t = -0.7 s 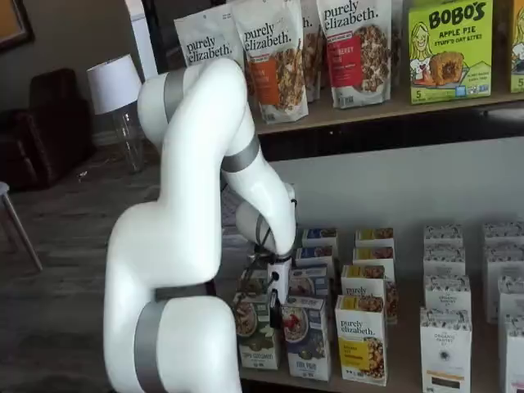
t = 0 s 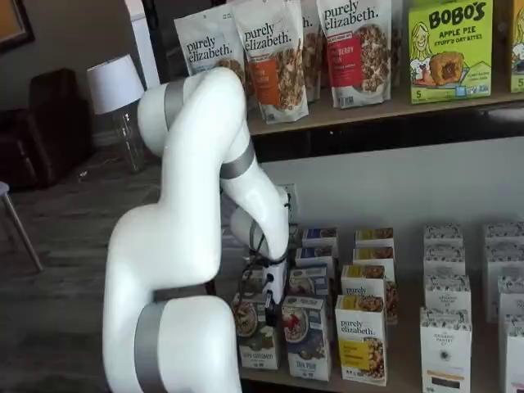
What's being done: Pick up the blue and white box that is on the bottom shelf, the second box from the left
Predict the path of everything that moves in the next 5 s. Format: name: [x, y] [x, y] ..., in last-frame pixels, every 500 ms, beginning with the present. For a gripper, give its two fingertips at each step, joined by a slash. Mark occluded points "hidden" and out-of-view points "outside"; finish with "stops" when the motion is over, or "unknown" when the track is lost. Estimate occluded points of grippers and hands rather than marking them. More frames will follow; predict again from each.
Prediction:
gripper: [272, 323]/[278, 296] [276, 320]/[283, 292] [284, 313]/[290, 285] [291, 314]/[296, 287] [294, 319]/[299, 292] [296, 323]/[301, 297] [297, 324]/[302, 300] [298, 322]/[301, 304] [298, 322]/[301, 305] [297, 322]/[300, 308] [293, 324]/[295, 310]

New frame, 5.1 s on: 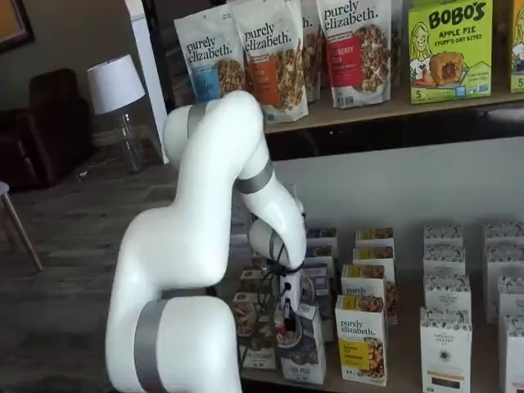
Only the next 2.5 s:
blue and white cereal box: [300, 342] [294, 346] [288, 347] [282, 346] [277, 339] [271, 328]
gripper: [291, 325]/[294, 311] [285, 328]/[288, 314] [278, 330]/[281, 316] [271, 327]/[275, 313] [264, 318]/[268, 304] [258, 307]/[263, 293]

